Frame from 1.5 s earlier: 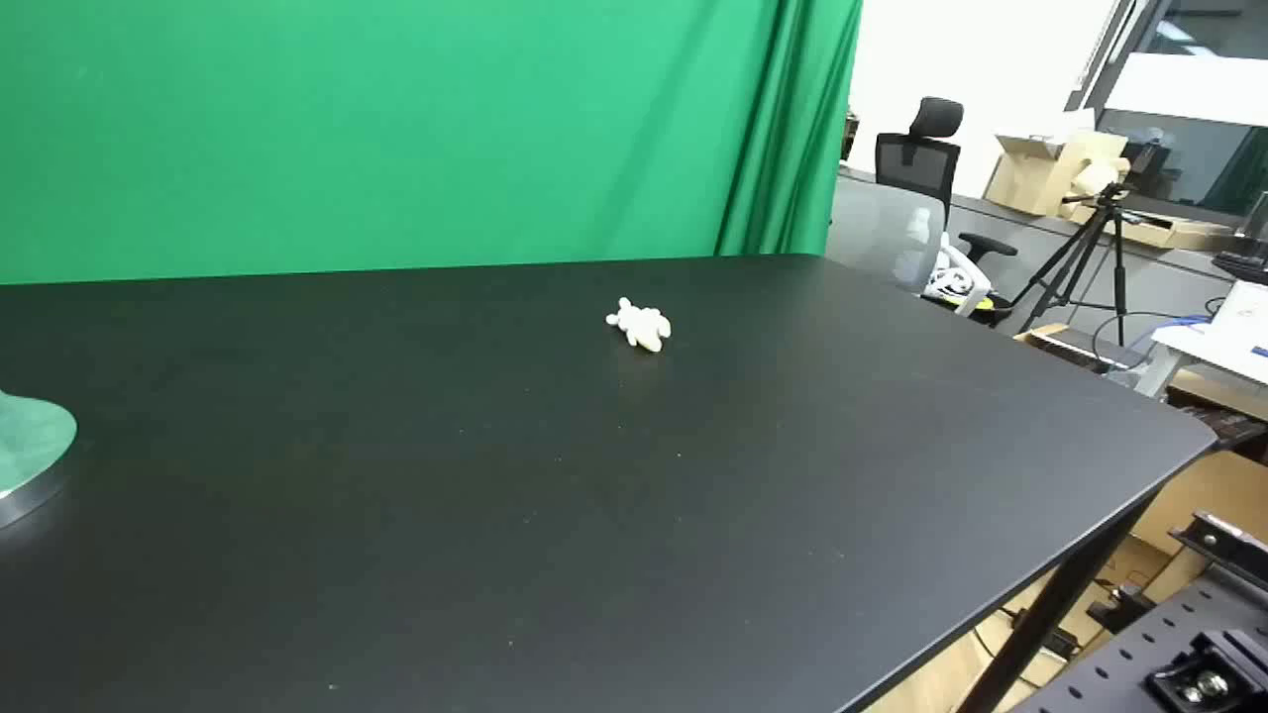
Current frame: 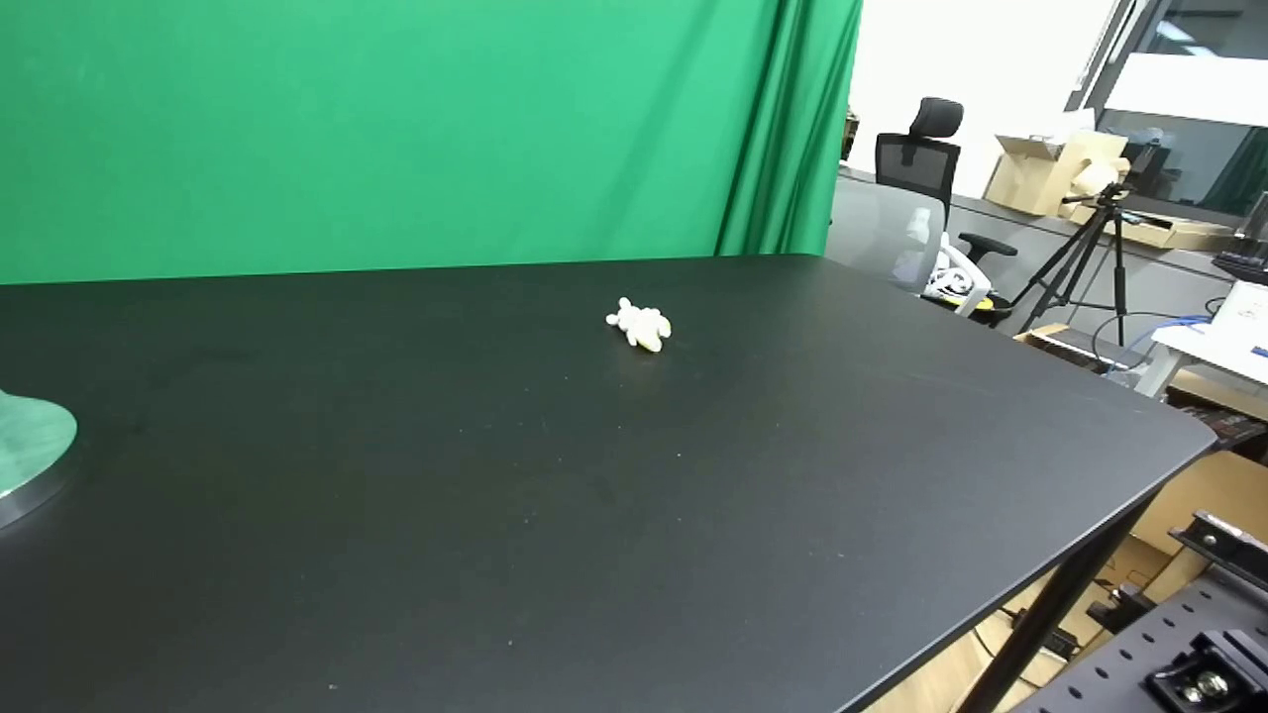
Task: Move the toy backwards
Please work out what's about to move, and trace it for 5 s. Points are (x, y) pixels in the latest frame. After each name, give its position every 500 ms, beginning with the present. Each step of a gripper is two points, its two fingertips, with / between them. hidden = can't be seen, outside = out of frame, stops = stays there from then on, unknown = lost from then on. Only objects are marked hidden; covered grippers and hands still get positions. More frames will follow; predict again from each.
black two-finger gripper: outside (923, 39)/(997, 59) (813, 110)/(869, 113) (729, 150)/(788, 156) (715, 166)/(775, 172) (700, 209)/(760, 211) (674, 273)/(727, 271) (630, 297)/(681, 293) (622, 321)/(670, 313) (634, 330)/(659, 319) (638, 333)/(655, 321)

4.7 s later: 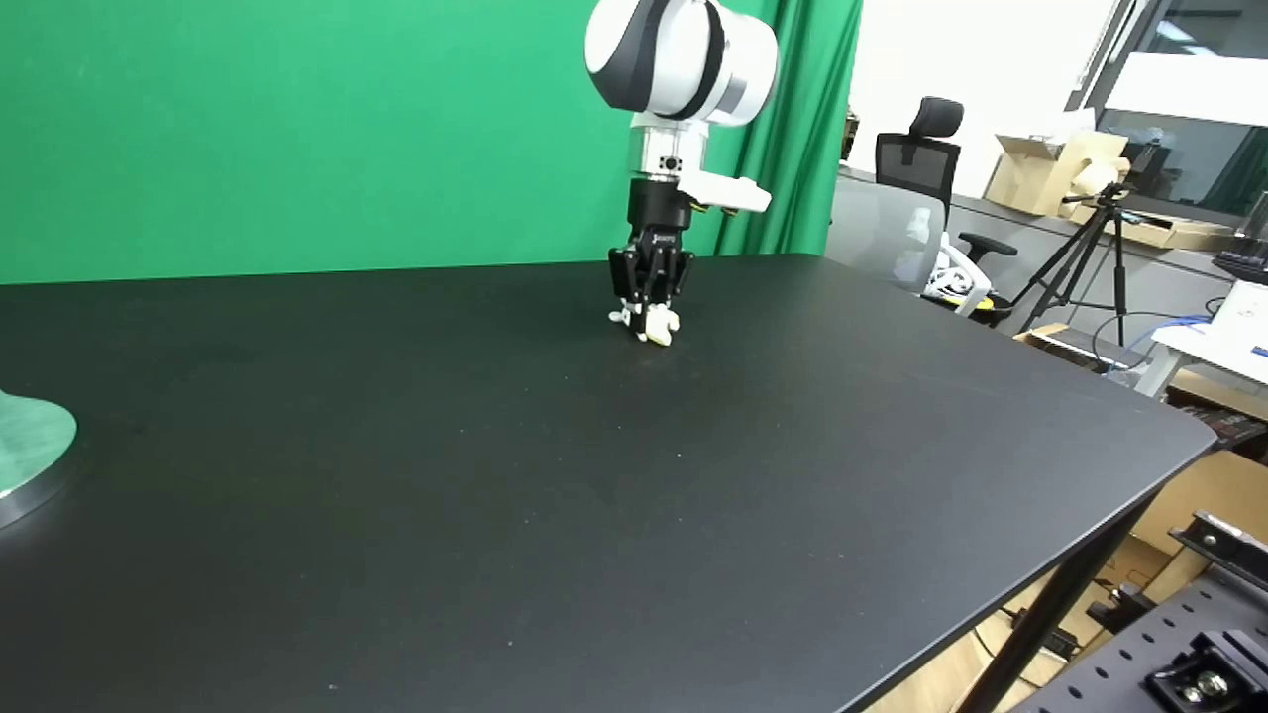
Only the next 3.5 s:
small white plush toy: (646, 321) (646, 321) (658, 338) (665, 355) (671, 364) (686, 377) (700, 391) (707, 398)
black two-finger gripper: (638, 333)/(656, 321) (638, 333)/(654, 321) (650, 352)/(662, 338) (655, 368)/(671, 353) (655, 369)/(686, 357) (667, 364)/(718, 353) (679, 359)/(750, 349) (685, 356)/(767, 347)

